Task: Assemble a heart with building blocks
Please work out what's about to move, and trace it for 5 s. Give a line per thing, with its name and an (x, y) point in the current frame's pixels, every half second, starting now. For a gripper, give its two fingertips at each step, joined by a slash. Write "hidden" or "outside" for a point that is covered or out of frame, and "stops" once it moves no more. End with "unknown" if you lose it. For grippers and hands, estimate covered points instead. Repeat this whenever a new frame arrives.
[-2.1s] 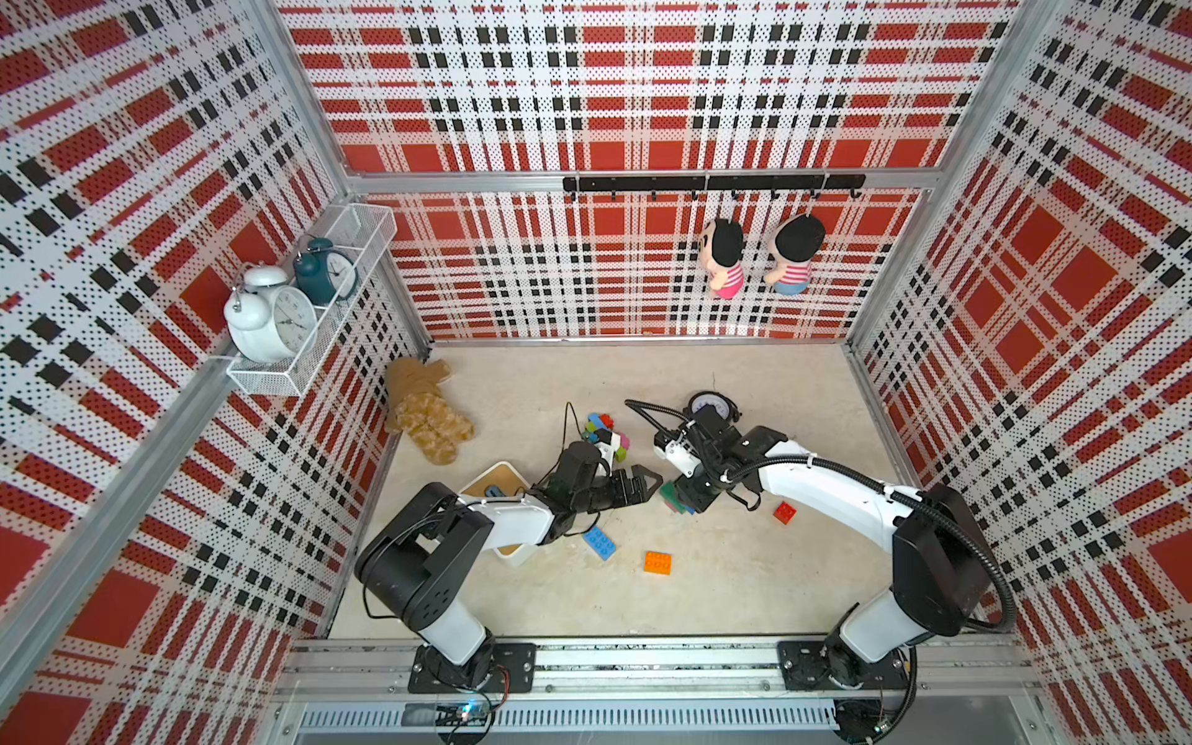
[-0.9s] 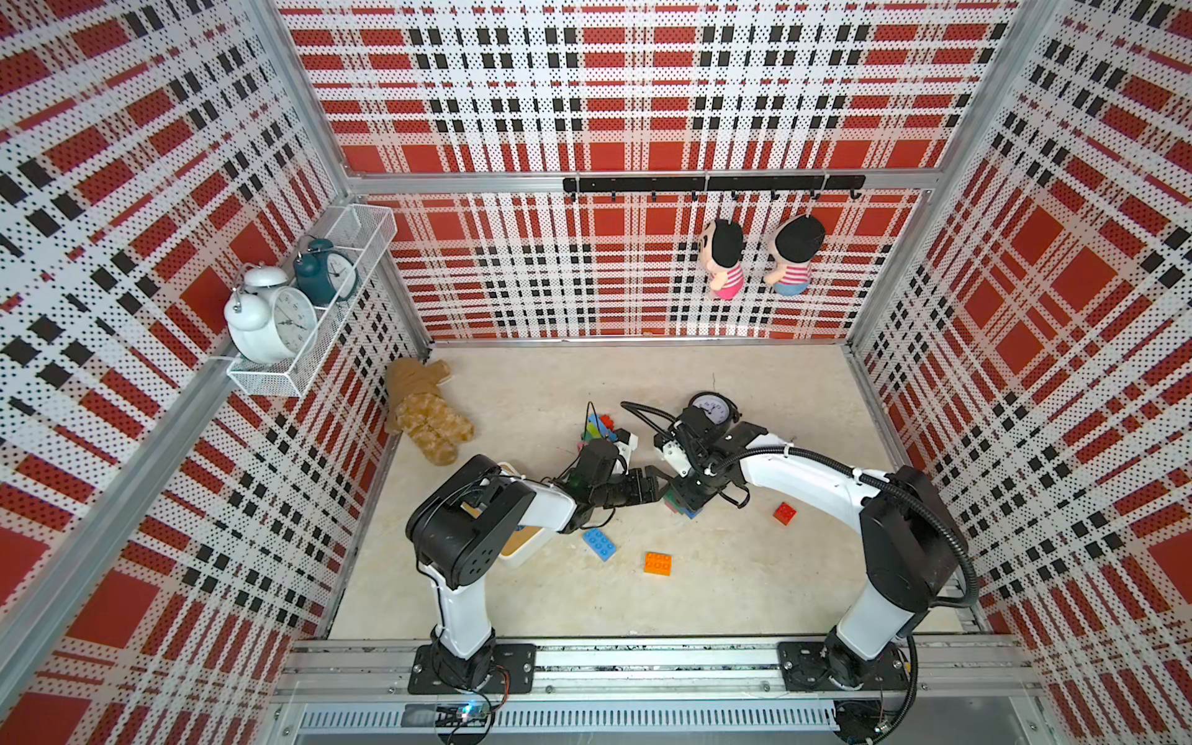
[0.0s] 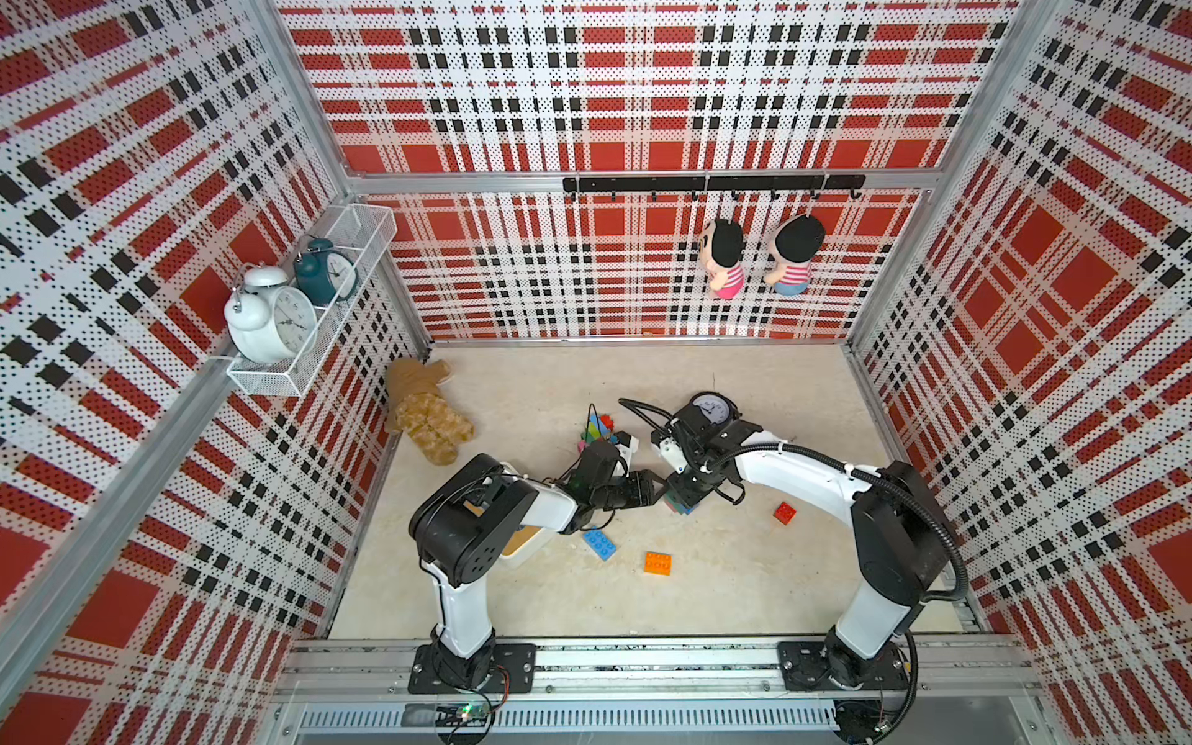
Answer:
robot's left gripper: (651, 490)/(670, 487) (653, 492)/(670, 489) (653, 494)/(671, 491) (654, 493)/(671, 491) (654, 494)/(671, 491) (654, 494)/(671, 491) (653, 493)/(670, 490) (653, 493)/(670, 490) (648, 472)/(671, 468) (575, 470)/(599, 462) (556, 480)/(581, 468)
robot's right gripper: (676, 497)/(686, 489) (675, 496)/(685, 489) (680, 499)/(691, 492) (679, 499)/(689, 490) (684, 498)/(693, 490) (680, 500)/(689, 491) (680, 503)/(687, 492) (677, 511)/(689, 494) (674, 500)/(689, 477) (662, 560)/(668, 536) (663, 572)/(668, 549)

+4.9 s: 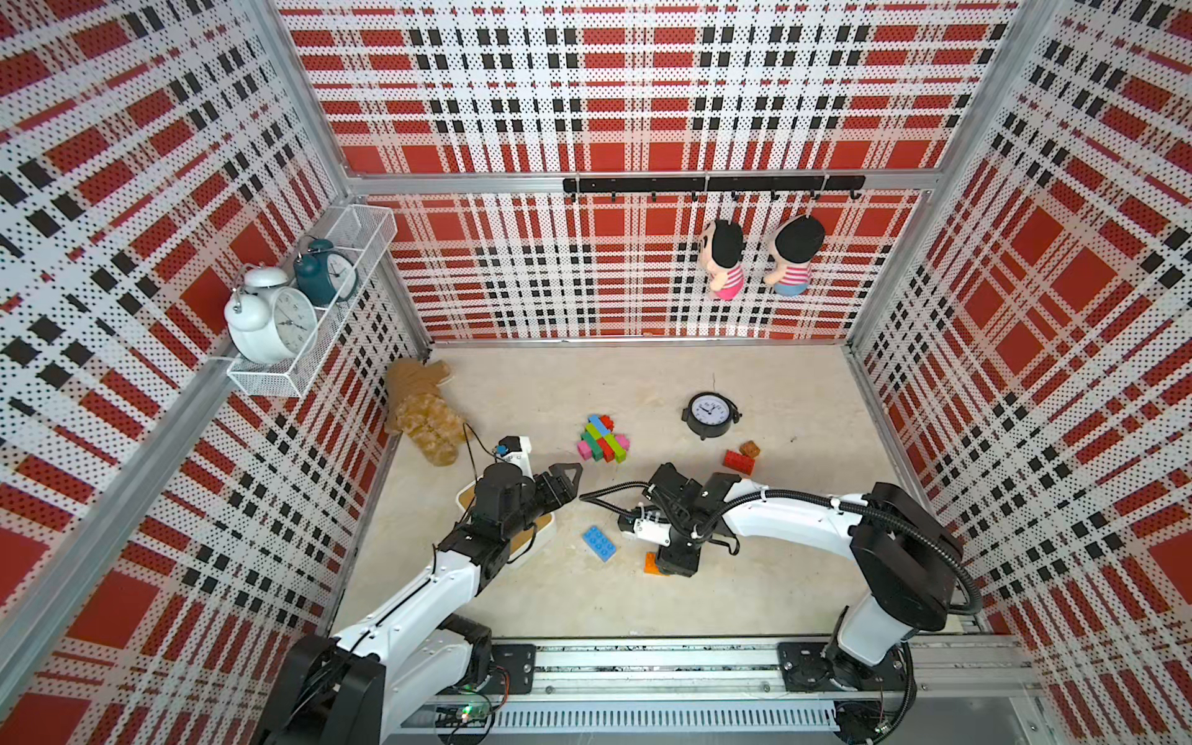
orange brick: (658, 562) (658, 562) (656, 561) (646, 542) (691, 441) (682, 442) (672, 466) (669, 481) stops
robot's left gripper: (556, 479)/(581, 467) (557, 482)/(582, 470) (558, 484)/(583, 473) (563, 466)/(589, 456) (614, 455)/(641, 452) (639, 478)/(665, 475) (624, 505)/(650, 501) stops
robot's right gripper: (663, 572)/(667, 548) (662, 574)/(666, 554) (660, 572)/(663, 557) (651, 553)/(655, 538) (687, 458)/(699, 450) (678, 456)/(690, 449) (671, 477)/(682, 470) (667, 488)/(677, 479) stops

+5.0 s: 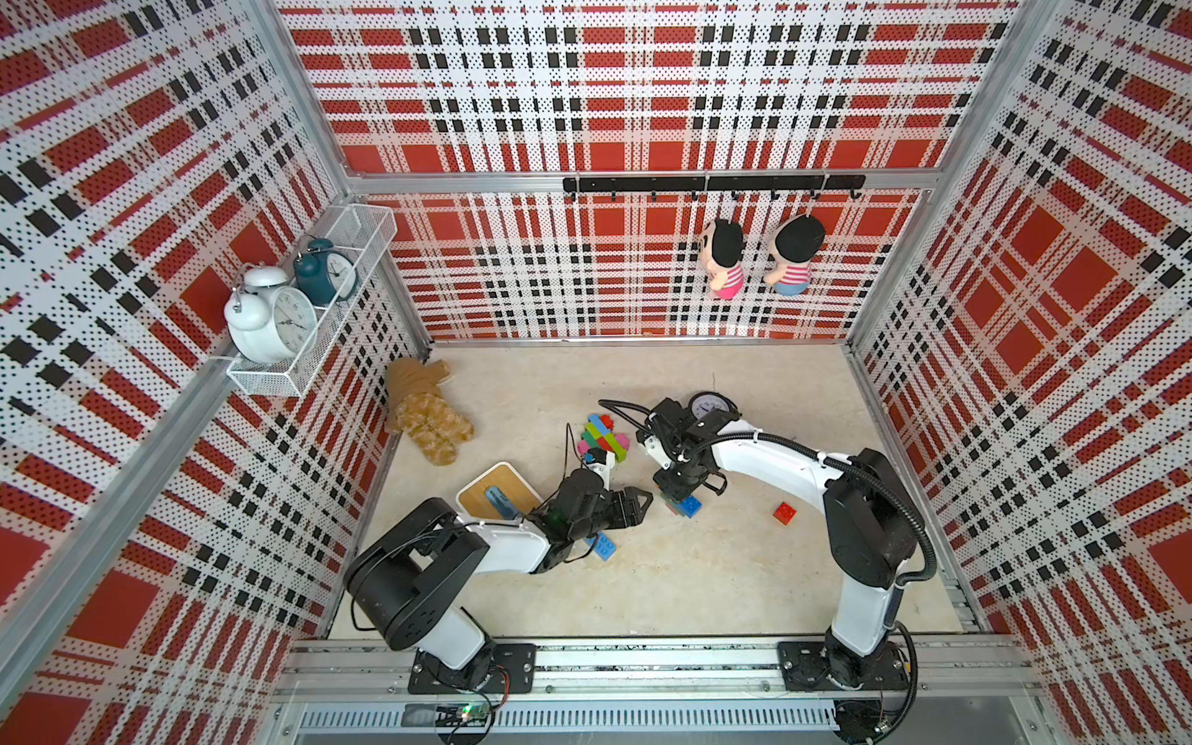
robot's left gripper: (626, 501)/(652, 498) (627, 495)/(652, 493) (626, 493)/(651, 491) (624, 493)/(650, 490) (619, 484)/(646, 482) (651, 448)/(681, 452) (682, 449)/(712, 456) stops
robot's right gripper: (670, 495)/(681, 486) (671, 498)/(682, 490) (672, 498)/(683, 491) (671, 496)/(682, 488) (663, 493)/(689, 477) (732, 455)/(757, 448) (715, 452)/(737, 443) (718, 460)/(739, 450) (725, 460)/(736, 454) stops

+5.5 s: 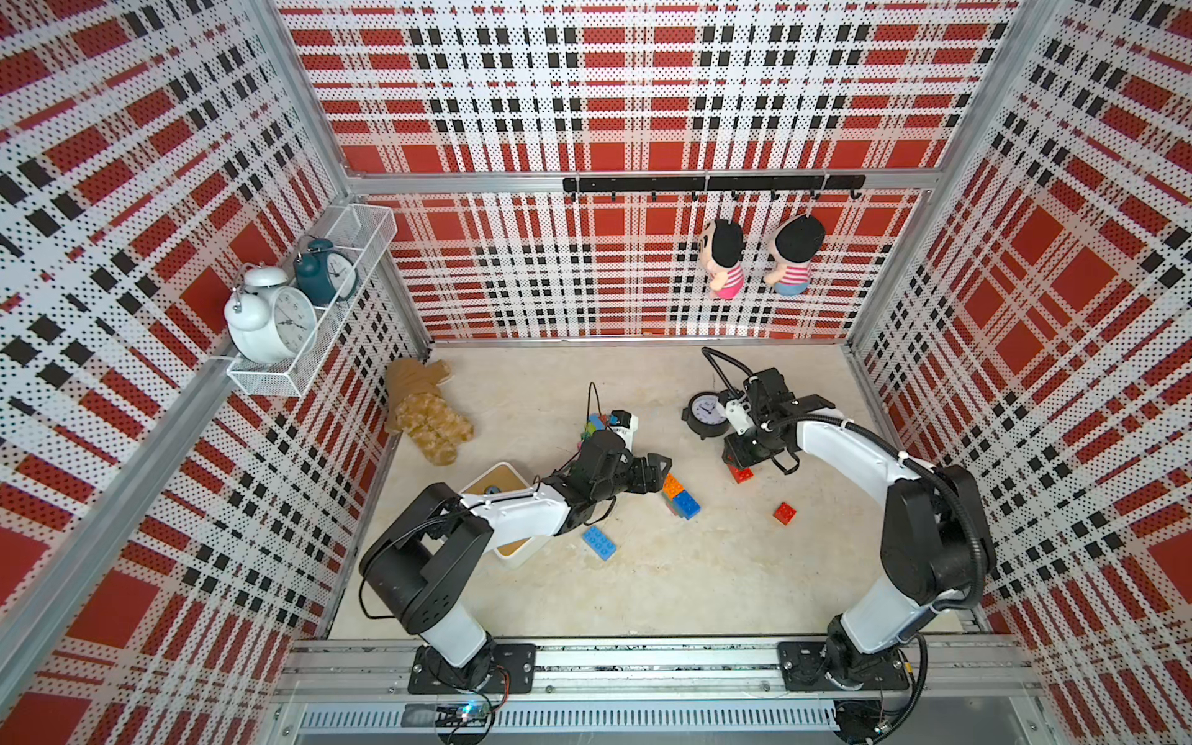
long red brick: (738, 469) (715, 488) (696, 504) stops
robot's left gripper: (641, 462)/(672, 464) (642, 475)/(669, 475) (646, 477)/(669, 478) stops
robot's right gripper: (725, 459)/(737, 454) (695, 498)/(707, 492) (678, 497)/(690, 491) stops

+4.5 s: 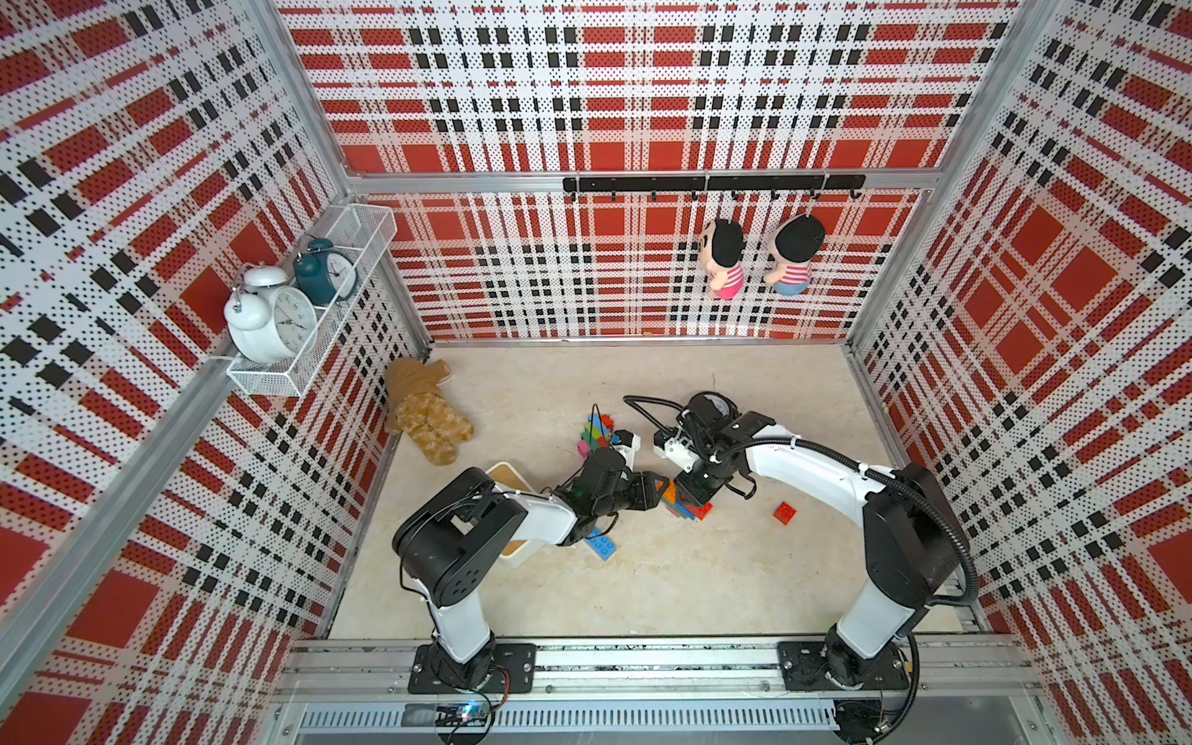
robot's left gripper: (652, 484)/(670, 485) (652, 484)/(670, 485) (652, 485)/(670, 485) (652, 485)/(670, 485) (652, 485)/(669, 485) (645, 486)/(663, 487) (634, 488)/(652, 488) (623, 477)/(641, 476) (596, 460)/(617, 456) (530, 481)/(554, 466) (515, 502)/(536, 480)
robot's right gripper: (682, 503)/(691, 493) (681, 504)/(691, 494) (681, 508)/(691, 498) (679, 506)/(691, 498) (680, 510)/(691, 500) (679, 507)/(689, 496) (679, 509)/(686, 497) (675, 504)/(683, 492) (666, 489)/(684, 468) (624, 526)/(641, 509) (595, 550)/(613, 534)

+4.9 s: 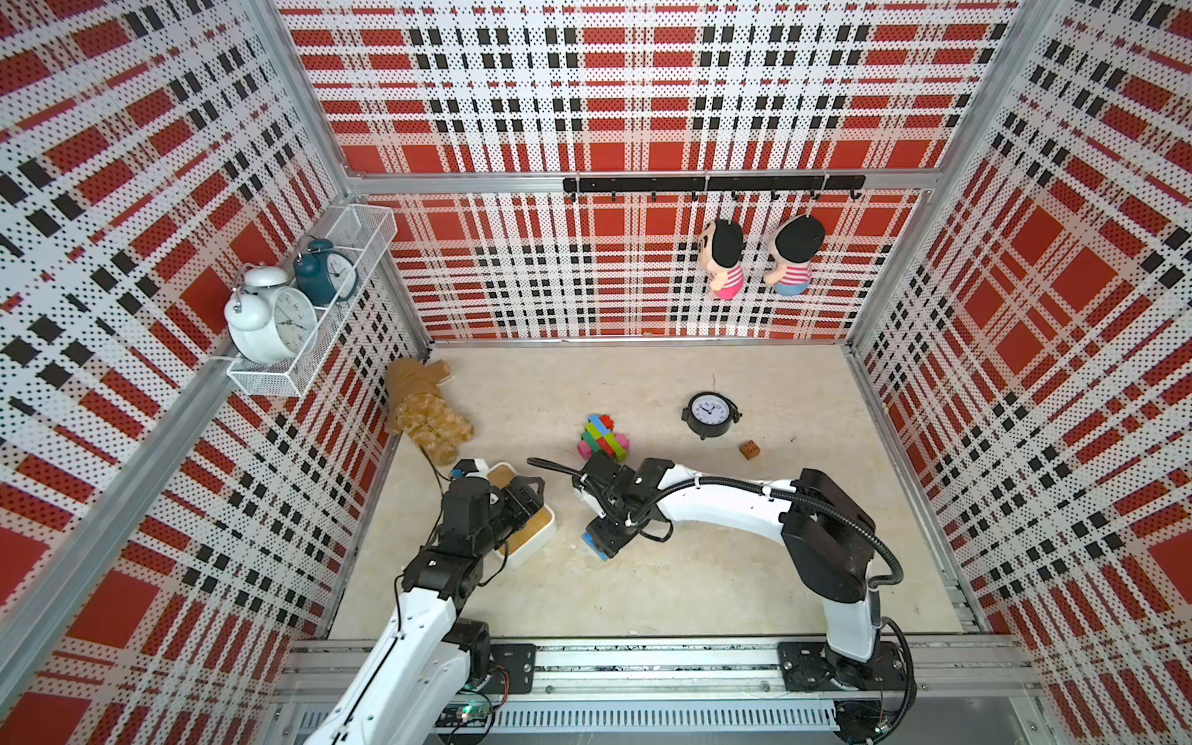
light blue brick: (600, 542) hidden hidden hidden hidden (634, 480) (647, 483) (659, 486) stops
robot's left gripper: (519, 503)/(542, 481) (511, 505)/(532, 482) (510, 505)/(531, 481) (511, 505)/(531, 482) (513, 500)/(534, 478) (588, 485)/(611, 474) (623, 496)/(645, 488) (620, 491)/(642, 483) (617, 490)/(639, 482) stops
robot's right gripper: (597, 547)/(616, 531) (594, 556)/(611, 540) (601, 557)/(615, 543) (600, 555)/(614, 541) (601, 549)/(612, 538) (654, 473)/(665, 464) (661, 486)/(671, 476) (665, 495)/(675, 484) stops

